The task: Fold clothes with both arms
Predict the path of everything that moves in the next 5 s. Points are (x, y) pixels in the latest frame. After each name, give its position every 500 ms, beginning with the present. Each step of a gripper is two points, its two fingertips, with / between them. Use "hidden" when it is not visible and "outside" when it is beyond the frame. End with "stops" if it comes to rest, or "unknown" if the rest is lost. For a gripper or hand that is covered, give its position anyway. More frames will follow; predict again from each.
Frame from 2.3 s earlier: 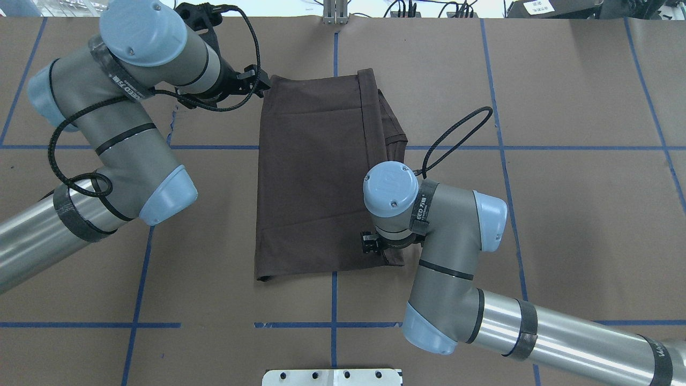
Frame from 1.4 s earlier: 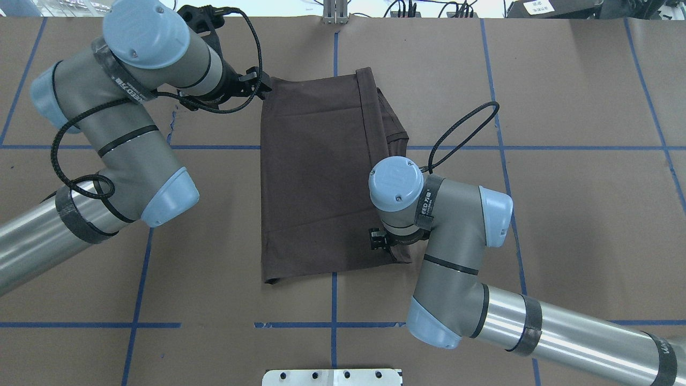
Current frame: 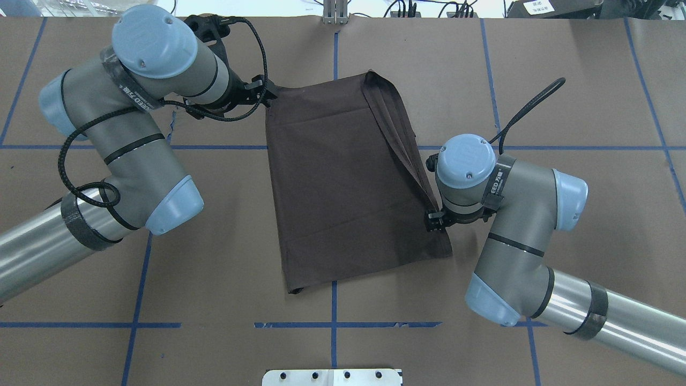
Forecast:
robot's left gripper: (224, 113)/(266, 103) (224, 114)/(266, 103) (224, 112)/(266, 101) (229, 106)/(273, 95) stops
robot's right gripper: (441, 229)/(481, 219) (410, 183)/(450, 174) (383, 152)/(421, 142) (386, 147)/(421, 135) (388, 156)/(422, 144) (387, 161)/(421, 149) (391, 157)/(425, 145) (391, 154)/(426, 142) (394, 154)/(428, 142) (398, 153)/(432, 141) (407, 147)/(441, 134)

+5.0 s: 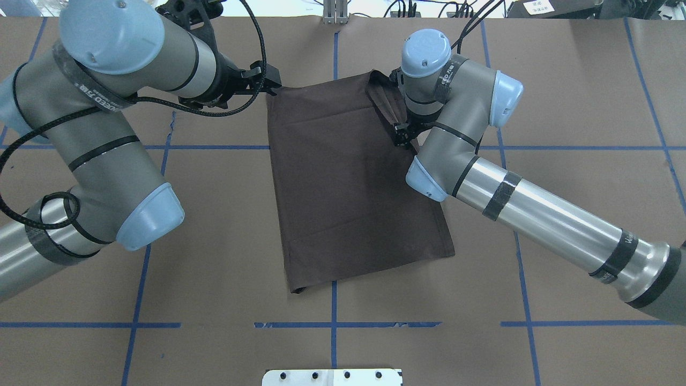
robot's left gripper: (227, 102)/(272, 90) (228, 102)/(273, 90) (225, 124)/(269, 108) (252, 226)/(289, 199) (268, 278)/(301, 252) (278, 283)/(309, 259) (281, 291)/(310, 269) (283, 289)/(309, 269) (287, 288)/(310, 270) (291, 285)/(307, 273) (295, 278)/(295, 277)
robot's right gripper: (408, 147)/(442, 134) (444, 131)/(478, 116) (435, 106)/(471, 94) (422, 124)/(461, 118) (409, 140)/(451, 137) (408, 144)/(449, 141) (409, 145)/(450, 143) (409, 146)/(450, 144) (411, 147)/(452, 145) (411, 148)/(453, 145) (415, 152)/(456, 151)

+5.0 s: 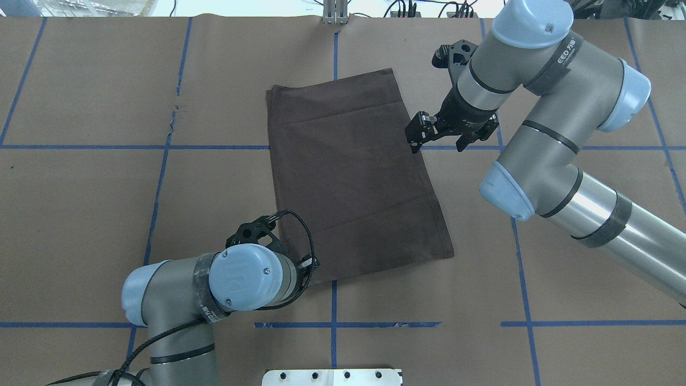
dark brown shirt: (353, 180) (350, 183) (347, 186) (347, 186) (347, 186) (347, 186) (347, 187) (344, 192) (340, 198) (338, 201) (335, 203)
robot's left gripper: (294, 278)/(295, 277) (284, 276)/(285, 276) (284, 276)/(285, 276) (285, 276)/(286, 276) (285, 276)/(286, 276) (284, 276)/(285, 276) (284, 276)/(285, 276) (283, 276)/(284, 276) (276, 305)/(277, 305) (275, 334)/(276, 334) (268, 275)/(268, 275)
robot's right gripper: (415, 152)/(456, 152) (405, 193)/(447, 202) (394, 234)/(432, 254) (403, 251)/(439, 272) (403, 256)/(439, 276) (408, 261)/(428, 272) (417, 267)/(418, 268) (413, 266)/(414, 267) (402, 289)/(404, 290) (391, 313)/(392, 313) (389, 231)/(390, 232)

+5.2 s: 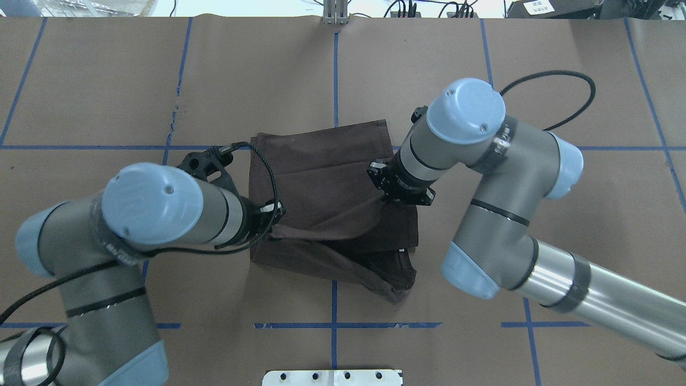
dark brown shirt: (334, 204) (330, 193) (327, 183) (326, 181) (326, 181) (326, 181) (326, 181) (326, 181) (326, 181) (324, 179) (322, 177)
robot's left gripper: (266, 237)/(267, 236) (261, 141)/(262, 141) (233, 109)/(253, 99) (233, 109)/(267, 94) (262, 132)/(282, 124) (263, 134)/(268, 132) (265, 151)/(274, 147) (261, 153)/(273, 149) (261, 146)/(272, 142) (262, 144)/(274, 141) (268, 143)/(269, 143)
robot's right gripper: (385, 200)/(386, 201) (372, 141)/(374, 143) (369, 115)/(392, 125) (352, 100)/(387, 116) (353, 96)/(388, 113) (354, 97)/(390, 113) (358, 99)/(393, 115) (359, 99)/(394, 115) (361, 101)/(396, 117) stops

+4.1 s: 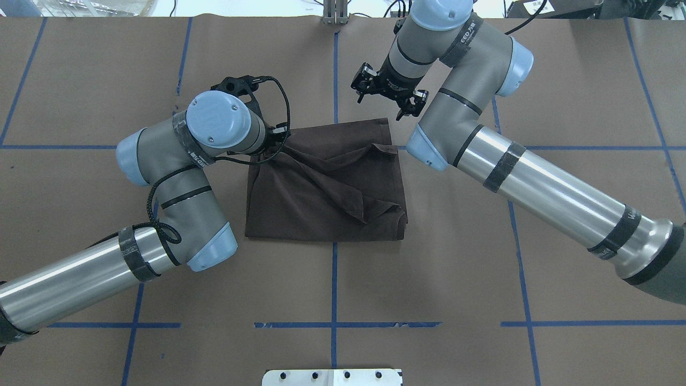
dark brown shirt: (326, 181) (324, 179) (322, 176) (316, 171) (302, 159) stops
robot's left gripper: (261, 145)/(272, 142) (262, 145)/(274, 141) (267, 143)/(268, 143) (247, 114)/(247, 114) (231, 104)/(232, 104) (217, 95)/(247, 91) (199, 88)/(238, 84) (192, 88)/(231, 84) stops
robot's right gripper: (361, 101)/(396, 117) (362, 101)/(397, 117) (364, 103)/(399, 119) (365, 103)/(400, 119) (365, 104)/(400, 120) (342, 128)/(379, 139) (310, 171)/(348, 172) (306, 182)/(336, 174) (312, 175)/(332, 167) (313, 179)/(329, 173) (327, 165)/(328, 165)

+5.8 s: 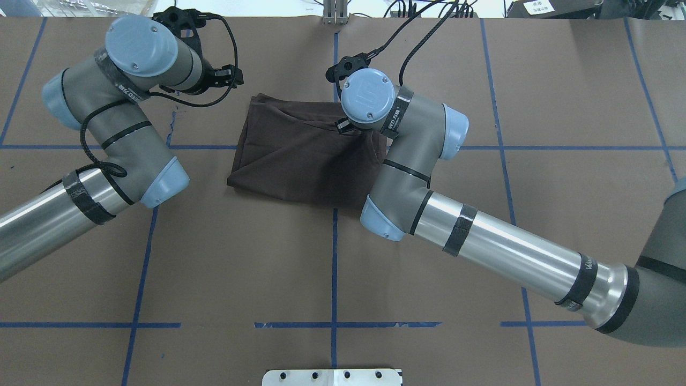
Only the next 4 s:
robot's left gripper: (193, 88)/(232, 84) (184, 77)/(224, 73) (98, 59)/(141, 61) outside outside outside outside outside outside
robot's right gripper: (362, 121)/(370, 118) (365, 103)/(396, 92) (490, 71)/(532, 59) (675, 99)/outside outside outside outside outside outside

